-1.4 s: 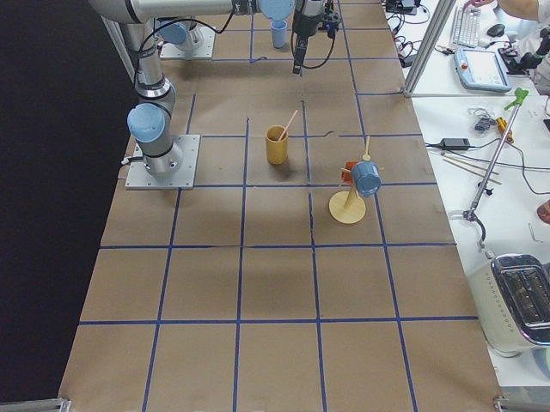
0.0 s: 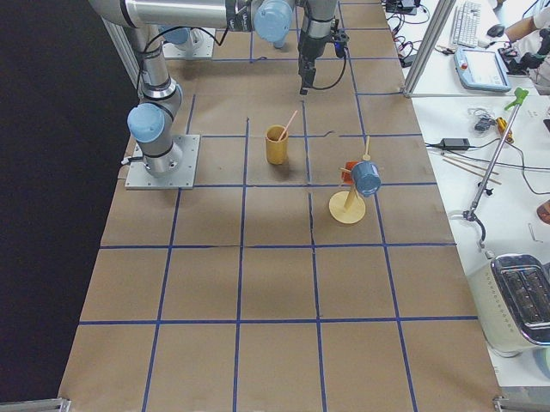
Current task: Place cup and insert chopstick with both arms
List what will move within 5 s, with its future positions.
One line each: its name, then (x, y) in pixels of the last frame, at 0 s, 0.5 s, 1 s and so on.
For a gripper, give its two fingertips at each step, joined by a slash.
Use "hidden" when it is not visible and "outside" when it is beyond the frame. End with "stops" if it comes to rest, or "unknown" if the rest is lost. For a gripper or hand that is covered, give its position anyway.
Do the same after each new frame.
light blue cup: (278, 34) hidden hidden (278, 34) (282, 35) (289, 38) (296, 49) (297, 72) (297, 83) stops
pink chopstick: (284, 132) (284, 132) (284, 132) (284, 132) (284, 132) (284, 132) (289, 121) (295, 98) (302, 81) (311, 70) (320, 60)
left gripper: outside outside (275, 23)/(275, 21) (278, 26)/(278, 23) (282, 28)/(282, 24) (289, 30)/(289, 27) (297, 42)/(297, 39) (298, 66)/(298, 62) (299, 78)/(299, 74) outside outside
right gripper: (303, 94)/(305, 89) (300, 107)/(301, 101) (297, 119)/(298, 113) (299, 124)/(299, 118) (299, 123)/(300, 119) (299, 119)/(300, 116) (305, 106)/(306, 103) (315, 82)/(316, 79) (325, 65)/(325, 62) (333, 54)/(333, 51) (342, 43)/(342, 40)

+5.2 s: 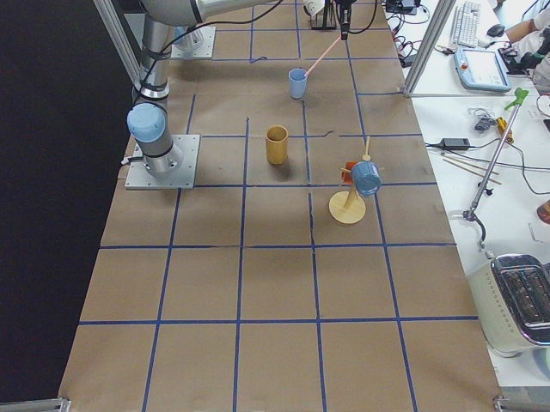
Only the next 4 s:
pink chopstick: (323, 56) (325, 53) (317, 59) (309, 66) stops
right gripper: (345, 39)/(345, 36) (345, 37)/(345, 34) (337, 45)/(337, 42) (328, 53)/(329, 51) (327, 56)/(329, 52) (331, 55)/(333, 50) (325, 60)/(327, 55) (313, 69)/(314, 64) (302, 77)/(303, 72)

